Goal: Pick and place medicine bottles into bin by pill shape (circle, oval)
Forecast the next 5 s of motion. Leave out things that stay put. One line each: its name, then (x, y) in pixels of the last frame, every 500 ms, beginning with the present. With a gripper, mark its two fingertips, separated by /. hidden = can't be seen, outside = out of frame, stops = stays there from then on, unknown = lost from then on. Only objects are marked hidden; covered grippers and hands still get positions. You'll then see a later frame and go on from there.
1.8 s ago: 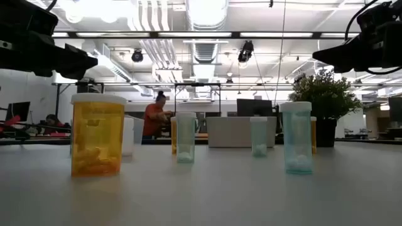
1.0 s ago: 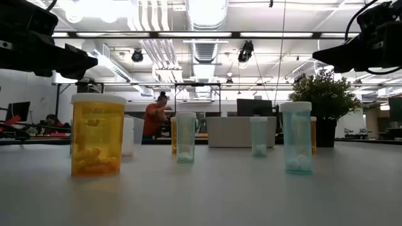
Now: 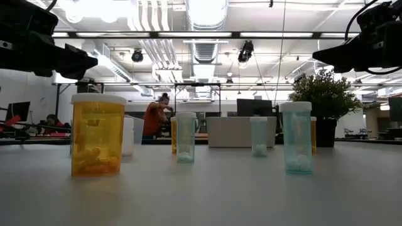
robot's left gripper: (94, 71)/(84, 69) (94, 71)/(84, 69) (96, 63)/(86, 58) outside outside outside outside outside outside outside outside
robot's right gripper: (312, 70)/(312, 70) (312, 70)/(312, 70) (309, 69)/(309, 69) (308, 70)/(308, 70) (300, 41)/(300, 41) (274, 23)/(274, 23) (239, 22)/(239, 22) (212, 39)/(212, 39) (200, 65)/(200, 65) (186, 88)/(187, 89) (183, 113)/(186, 114)

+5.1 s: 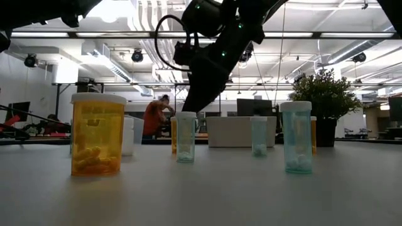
small amber pill bottle: (182, 136) (182, 136) (182, 136) (182, 133) (193, 89) (220, 107) hidden hidden hidden hidden hidden
robot's right gripper: (182, 117)/(186, 117) (176, 126)/(180, 125) (177, 126)/(180, 125) (178, 123)/(180, 122) (192, 80)/(195, 82) (215, 101)/(221, 103) (216, 121)/(222, 121) (216, 120)/(222, 121) (213, 97)/(219, 99) (222, 54)/(223, 59) (250, 21)/(248, 26)

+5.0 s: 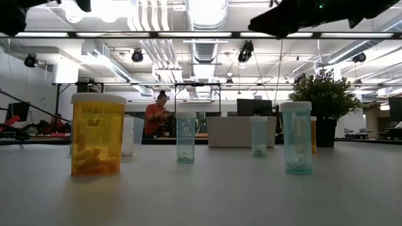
teal pill bottle: (185, 137) (185, 137) (185, 137) (185, 137) (185, 137) (185, 137) (185, 134) (185, 126) (185, 117) (174, 101) (151, 80)
robot's left gripper: outside outside (188, 9)/(189, 3) (193, 56)/(192, 52) (187, 79)/(183, 73) (197, 101)/(193, 96) (194, 115)/(191, 112) (193, 120)/(192, 118) (191, 121)/(191, 120) (183, 78)/(183, 74) (146, 76)/(148, 75)
robot's right gripper: (250, 21)/(248, 26) outside/(262, 3) (265, 2)/(262, 6) (265, 2)/(262, 6) (271, 20)/(267, 27) (280, 18)/(275, 26) (277, 24)/(274, 31) stops

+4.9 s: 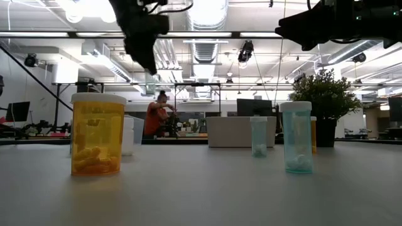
robot's left gripper: (152, 74)/(154, 73) (121, 98)/(124, 98) (120, 115)/(124, 115) (124, 117)/(128, 117) (125, 120)/(129, 120) (122, 123)/(126, 123) (121, 124)/(125, 124) (119, 123)/(125, 124) (130, 100)/(136, 100) (165, 51)/(169, 46) (161, 47)/(162, 41)
robot's right gripper: (277, 24)/(274, 31) (277, 24)/(274, 31) (277, 24)/(274, 31) (277, 24)/(274, 31) (277, 24)/(274, 31) (277, 24)/(274, 30) (277, 23)/(274, 30) (277, 23)/(274, 29) (277, 23)/(274, 29) (273, 33)/(271, 39) (257, 33)/(257, 46)

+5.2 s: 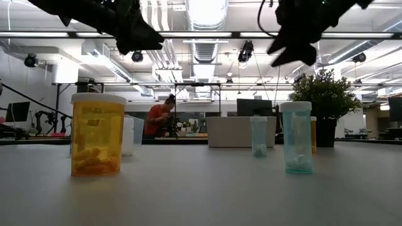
small amber pill bottle: (305, 135) (305, 135) (305, 135) (305, 135) (305, 134) (303, 132) (252, 90) (239, 94) (245, 112) (246, 121) hidden
robot's right gripper: (269, 55)/(272, 66) (298, 71)/(309, 77) (298, 92)/(317, 95) (290, 119)/(309, 118) (297, 131)/(311, 129) (295, 124)/(307, 124) (247, 83)/(259, 87) (237, 90)/(245, 91) (244, 109)/(249, 108) (246, 117)/(251, 115) (250, 126)/(254, 124)

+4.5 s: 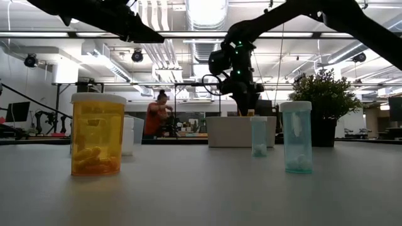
robot's left gripper: (163, 40)/(163, 39) (163, 40)/(163, 39) (163, 40)/(163, 39) (163, 40)/(163, 39) (163, 40)/(163, 39) (163, 40)/(163, 39) (163, 40)/(163, 39) (162, 43)/(163, 40) (163, 42)/(164, 36) (165, 31)/(166, 22) (167, 14)/(167, 4)
robot's right gripper: (246, 117)/(251, 115) (250, 126)/(254, 124) (252, 130)/(256, 128) (248, 127)/(254, 125) (249, 117)/(256, 115) (237, 85)/(244, 86) (222, 61)/(227, 66) (233, 40)/(234, 46) (249, 27)/(248, 33) (268, 8)/(263, 16) outside/(278, 5)

